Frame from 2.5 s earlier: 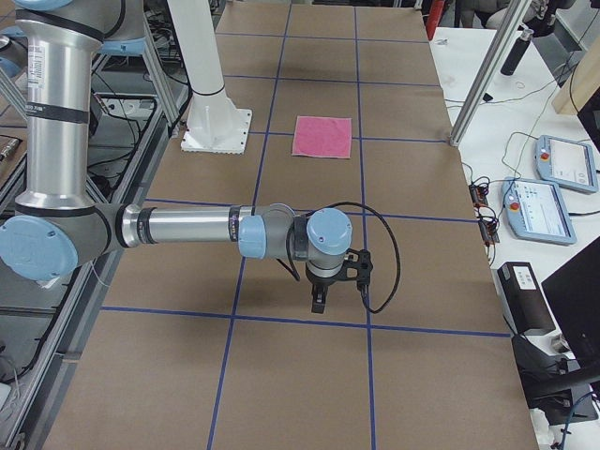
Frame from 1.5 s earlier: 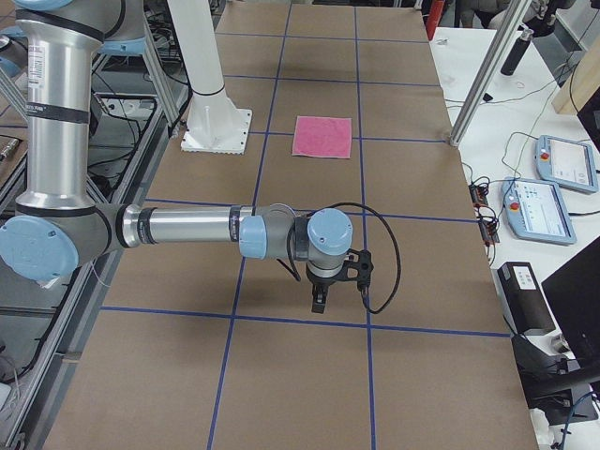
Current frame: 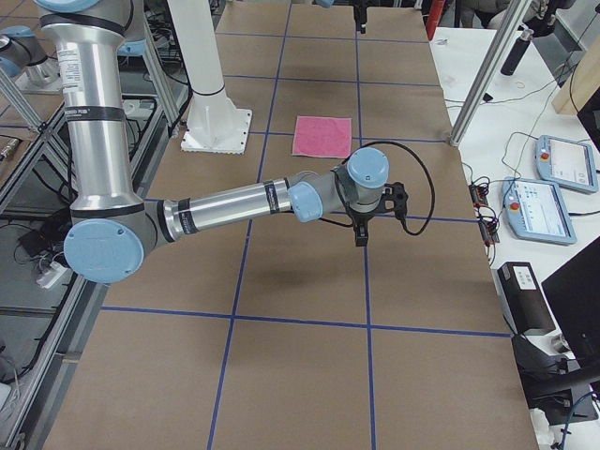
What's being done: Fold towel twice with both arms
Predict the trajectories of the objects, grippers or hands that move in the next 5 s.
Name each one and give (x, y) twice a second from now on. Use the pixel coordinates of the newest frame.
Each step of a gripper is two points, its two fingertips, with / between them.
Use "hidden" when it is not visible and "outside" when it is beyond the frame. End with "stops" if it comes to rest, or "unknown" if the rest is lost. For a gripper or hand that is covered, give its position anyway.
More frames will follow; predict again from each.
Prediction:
robot's left gripper: (357, 31)/(361, 33) (342, 71)/(349, 74) (325, 91)/(333, 93) (310, 103)/(316, 106) (304, 108)/(309, 111) (300, 111)/(304, 114) (297, 112)/(302, 116) (297, 114)/(301, 118) (297, 115)/(302, 119) stops
robot's right gripper: (357, 209)/(359, 238) (353, 176)/(352, 203) (345, 157)/(342, 182) stops

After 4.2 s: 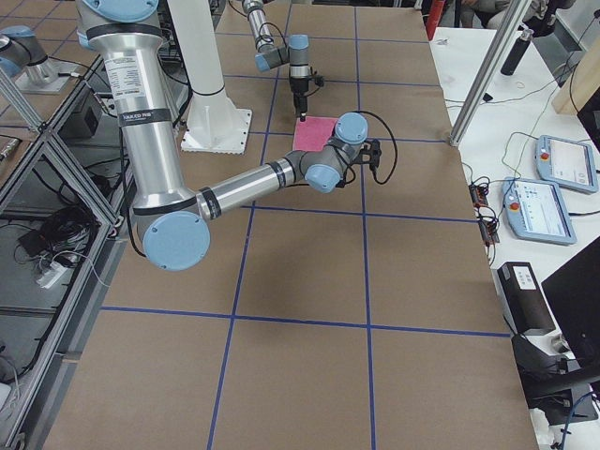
robot's right gripper: (340, 156)/(339, 180) (340, 156)/(339, 181) (341, 157)/(339, 181) (340, 158)/(338, 183) (340, 155)/(338, 179) (334, 135)/(330, 158) (323, 123)/(318, 144) (316, 125)/(310, 144) (310, 126)/(305, 146) (306, 131)/(301, 148) (305, 133)/(300, 150)

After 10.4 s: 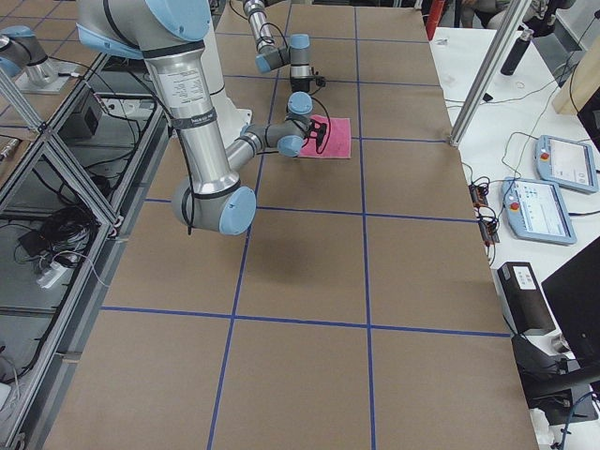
robot's left gripper: (301, 122)/(301, 122) (301, 122)/(301, 122) (301, 122)/(301, 122) (301, 122)/(301, 122) (301, 121)/(301, 122) (304, 116)/(304, 116) (310, 113)/(311, 113) (315, 114)/(315, 114) (320, 115)/(320, 115) (324, 116)/(325, 117) (328, 115)/(329, 116)
robot's right gripper: (300, 137)/(295, 153) (301, 138)/(295, 154) (300, 140)/(296, 153) (299, 144)/(297, 148) (298, 142)/(298, 142) (300, 133)/(300, 134) (308, 132)/(308, 133) (315, 132)/(315, 133) (321, 135)/(320, 136) (324, 139)/(323, 139) (326, 143)/(326, 143)

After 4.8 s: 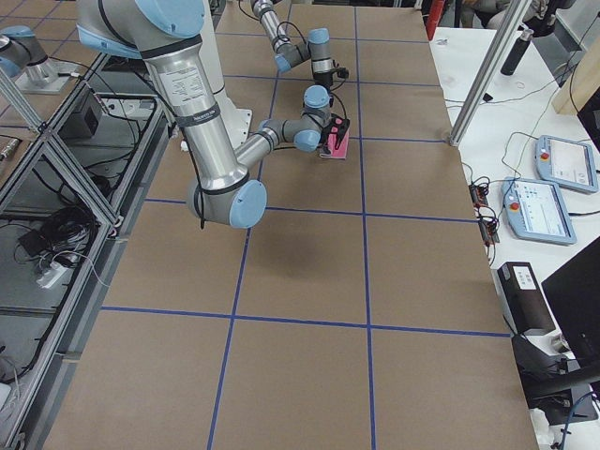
robot's left gripper: (327, 116)/(327, 116) (330, 117)/(330, 117) (332, 117)/(332, 118) (333, 117)/(333, 117) (334, 117)/(334, 117) (334, 117)/(335, 118) (332, 114)/(338, 117) (331, 113)/(339, 117) (331, 116)/(339, 119) (331, 121)/(340, 125) (332, 123)/(341, 127)
robot's right gripper: (325, 142)/(325, 142) (328, 143)/(327, 143) (329, 141)/(329, 141) (332, 142)/(331, 142) (332, 143)/(332, 143) (333, 141)/(332, 141) (339, 133)/(332, 147) (347, 131)/(337, 150) (357, 137)/(347, 156) (361, 145)/(352, 165) (364, 148)/(354, 168)

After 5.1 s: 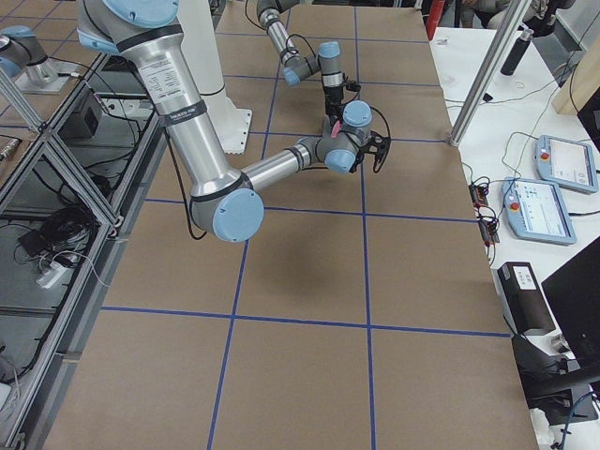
robot's left gripper: (332, 124)/(342, 128) (337, 128)/(346, 132) (347, 127)/(357, 131) (356, 126)/(366, 129) (356, 125)/(367, 128) (349, 123)/(359, 127) (349, 121)/(359, 125) (358, 116)/(368, 120) (369, 101)/(379, 104) (372, 86)/(382, 88) (372, 81)/(381, 84)
robot's right gripper: (364, 148)/(354, 168) (364, 149)/(354, 169) (364, 152)/(354, 172) (363, 151)/(353, 171) (362, 148)/(352, 168) (362, 147)/(352, 167) (363, 146)/(353, 166) (361, 141)/(351, 161) (355, 123)/(346, 143) (349, 116)/(341, 135) (344, 112)/(339, 131)

